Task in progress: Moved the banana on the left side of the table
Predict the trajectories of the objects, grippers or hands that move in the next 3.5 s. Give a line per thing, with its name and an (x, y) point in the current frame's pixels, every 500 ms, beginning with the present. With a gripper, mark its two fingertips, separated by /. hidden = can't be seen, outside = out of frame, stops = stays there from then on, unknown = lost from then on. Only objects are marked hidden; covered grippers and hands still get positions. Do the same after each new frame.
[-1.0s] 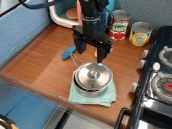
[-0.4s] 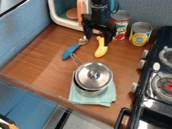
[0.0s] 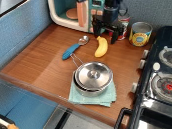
yellow banana: (102, 48) (99, 40) (97, 33) (83, 37) (69, 41) (54, 45) (52, 46) (52, 46)
black robot gripper: (96, 36)/(112, 44) (94, 34)/(108, 41) (92, 32)/(104, 38) (77, 35)/(90, 40) (62, 38)/(75, 42) (48, 40)/(61, 44) (42, 32)/(56, 35) (39, 22)/(53, 26)

